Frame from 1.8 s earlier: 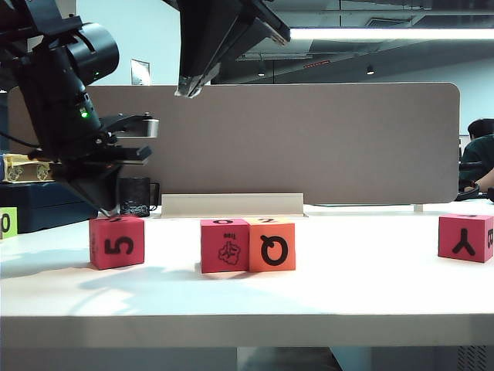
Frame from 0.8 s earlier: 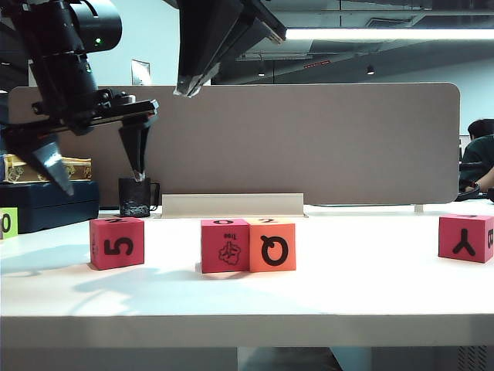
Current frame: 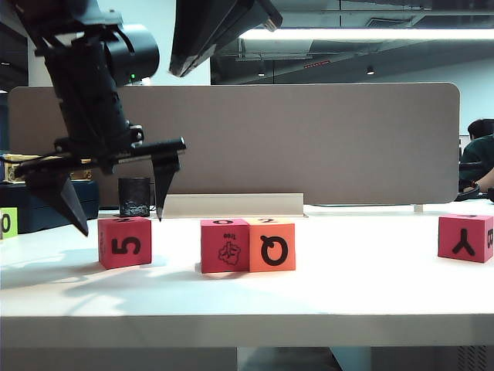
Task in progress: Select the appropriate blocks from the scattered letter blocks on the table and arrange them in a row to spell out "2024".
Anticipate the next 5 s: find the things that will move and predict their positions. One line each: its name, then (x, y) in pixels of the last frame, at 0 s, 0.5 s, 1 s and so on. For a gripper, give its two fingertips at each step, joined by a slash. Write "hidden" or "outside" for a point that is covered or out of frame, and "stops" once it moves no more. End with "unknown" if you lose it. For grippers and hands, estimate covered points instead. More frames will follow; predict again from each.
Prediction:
pink block with number 5: (124, 243) (120, 243) (129, 244) (159, 245) stops
orange block with letter Q: (271, 245) (271, 245) (271, 245) (271, 245) (275, 245) (281, 245) stops
robot's left gripper: (89, 232)/(158, 219) (99, 239)/(142, 233) (119, 242)/(160, 236) (142, 241)/(183, 233) (136, 242)/(201, 227) (138, 224)/(203, 208) (84, 106)/(140, 95) (91, 67)/(139, 52) (104, 68)/(150, 46) (102, 76)/(148, 51) (101, 77)/(147, 52)
robot's right gripper: (176, 72)/(176, 72) (173, 69)/(173, 69) (173, 68)/(173, 68) (174, 68)/(174, 68) (174, 68)/(174, 68) (174, 68)/(174, 68) (245, 60)/(245, 60) (377, 90)/(377, 90) (431, 132)/(450, 135) (447, 176)/outside (423, 215)/(487, 227)

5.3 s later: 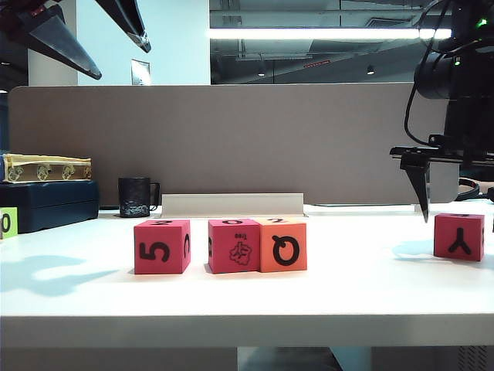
pink block with tree drawing: (234, 246) (234, 246) (234, 246) (234, 246) (234, 246) (234, 246) (234, 246) (234, 246) (234, 246) (232, 246) (223, 246)
pink block with letter Y: (459, 237) (458, 237) (450, 237) (414, 237) (374, 238) (339, 242) (333, 245) (333, 245) (333, 245) (330, 245) (319, 244)
robot's left gripper: (101, 76)/(147, 52) (103, 74)/(149, 49) (139, 53)/(158, 33) (158, 32)/(159, 31) (159, 30)/(160, 29) (159, 31)/(159, 30) (155, 35)/(156, 34) (153, 37)/(154, 36) (153, 37)/(154, 36) (153, 37)/(154, 36) (129, 61)/(130, 61)
robot's right gripper: (430, 223)/outside (441, 227)/(482, 233) (433, 227)/(466, 232) (399, 224)/(430, 232) (357, 224)/(387, 233) (322, 226)/(352, 235) (300, 219)/(363, 241) (332, 181)/(338, 182) (392, 226)/(392, 226) (352, 239)/(352, 239) (344, 229)/(344, 229)

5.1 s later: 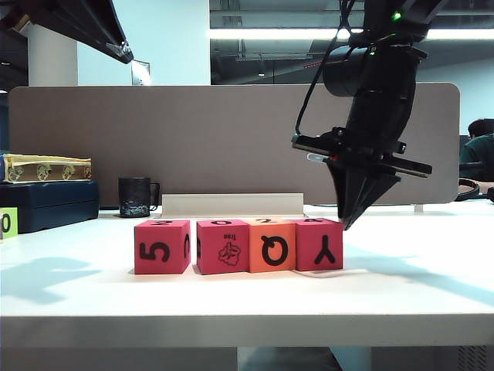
pink block with number 5: (162, 247) (161, 247) (148, 247) stops
pink block with tree drawing: (222, 247) (220, 247) (194, 247) stops
orange block with letter Q: (270, 245) (267, 245) (242, 246) stops
pink block with letter Y: (317, 244) (314, 244) (289, 245) stops
robot's left gripper: (129, 61)/(130, 61) (133, 58)/(133, 58) (132, 58)/(133, 58) (129, 54)/(129, 53) (66, 13)/(67, 13) (33, 54)/(34, 53) (0, 18)/(1, 18) outside outside outside outside
robot's right gripper: (343, 230)/(343, 230) (338, 233)/(338, 233) (316, 231)/(316, 231) (329, 224)/(329, 224) (302, 110)/(302, 110) (263, 35)/(263, 35) (278, 50)/(278, 50) (355, 105)/(355, 105) outside outside outside

